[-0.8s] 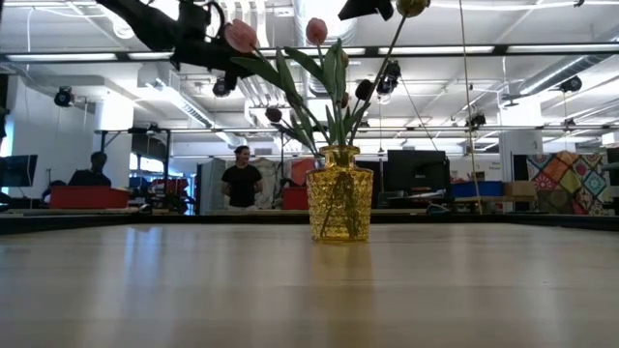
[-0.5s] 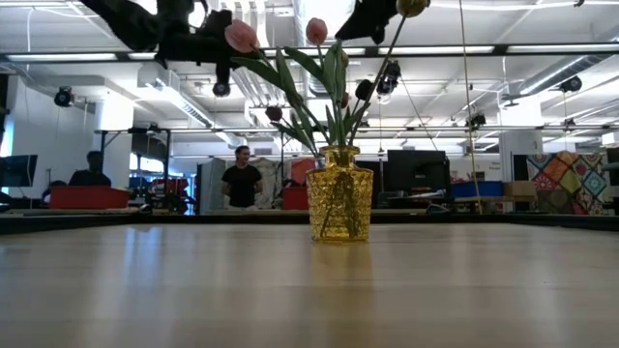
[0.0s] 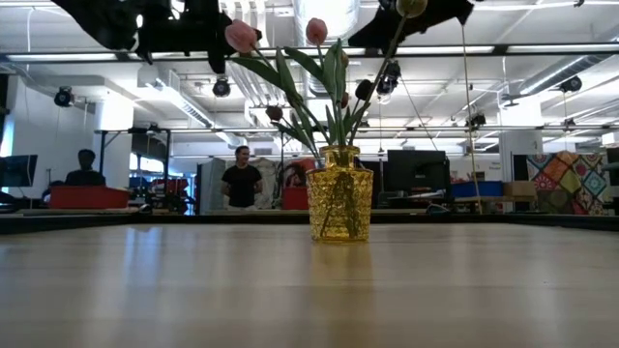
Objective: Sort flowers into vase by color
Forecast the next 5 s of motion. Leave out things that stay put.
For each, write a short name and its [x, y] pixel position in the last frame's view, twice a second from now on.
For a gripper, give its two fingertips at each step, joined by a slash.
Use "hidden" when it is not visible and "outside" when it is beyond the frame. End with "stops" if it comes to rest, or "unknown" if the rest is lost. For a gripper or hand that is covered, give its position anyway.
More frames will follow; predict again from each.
robot's left gripper: [261, 35]/[261, 35] [243, 37]/[243, 37] [229, 70]/[229, 70] [207, 97]/[207, 97] [183, 112]/[183, 112] [169, 113]/[169, 113] [162, 117]/[162, 117] [162, 127]/[162, 127] [163, 132]/[163, 132] stops
robot's right gripper: [349, 42]/[349, 42] [381, 44]/[381, 44] [402, 81]/[402, 81] [429, 105]/[429, 105] [453, 117]/[453, 117] [463, 115]/[463, 115] [471, 109]/[471, 109] [470, 123]/[470, 123] stops

